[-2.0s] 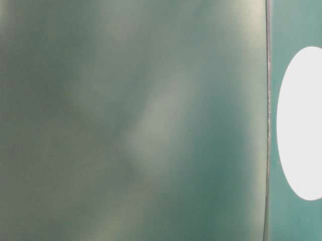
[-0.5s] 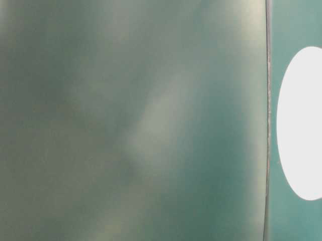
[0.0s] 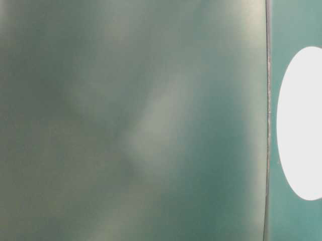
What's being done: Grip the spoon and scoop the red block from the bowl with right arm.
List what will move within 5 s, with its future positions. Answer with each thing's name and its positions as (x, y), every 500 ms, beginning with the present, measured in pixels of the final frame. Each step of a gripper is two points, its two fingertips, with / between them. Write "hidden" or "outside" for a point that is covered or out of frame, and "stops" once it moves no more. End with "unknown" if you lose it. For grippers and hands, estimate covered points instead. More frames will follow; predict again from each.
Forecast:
red plastic spoon: hidden hidden hidden hidden (217, 41) (201, 57) (224, 66) (255, 69) (286, 68) (298, 87) (295, 110)
black robot gripper: outside outside outside outside (203, 8)/(198, 13) (187, 33)/(183, 37) (206, 51)/(204, 54) (236, 59)/(234, 62) (268, 61)/(267, 63) (285, 80)/(284, 83) (284, 103)/(283, 105)

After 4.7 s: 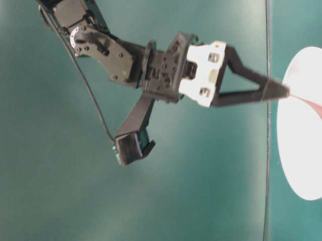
red plastic spoon: (299, 99) (292, 116) (284, 130) (276, 136) (272, 135) (276, 124) (276, 115) (278, 92) (280, 76) (273, 77) (234, 88)
small orange-red block: hidden hidden (316, 174) (306, 180) (302, 180) (300, 175) (291, 169) (287, 141) (286, 123) (275, 126) (237, 137)
black robot gripper: (289, 92)/(287, 94) (281, 110)/(280, 112) (270, 123)/(269, 125) (260, 127)/(259, 129) (258, 126)/(257, 128) (265, 113)/(264, 115) (267, 102)/(265, 104) (272, 76)/(268, 79) (276, 58)/(271, 61) (268, 60)/(263, 63) (230, 71)/(225, 74)

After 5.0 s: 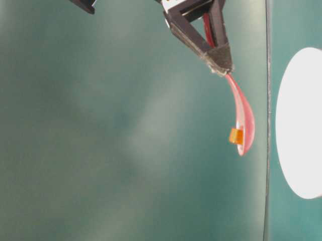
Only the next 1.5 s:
red plastic spoon: (234, 88) (229, 88) (224, 87) (221, 87)
small orange-red block: (237, 137) (232, 136) (227, 136) (223, 136)
black robot gripper: (230, 71)/(225, 74) (225, 70)/(220, 74) (219, 70)/(214, 74) (216, 70)/(211, 73)

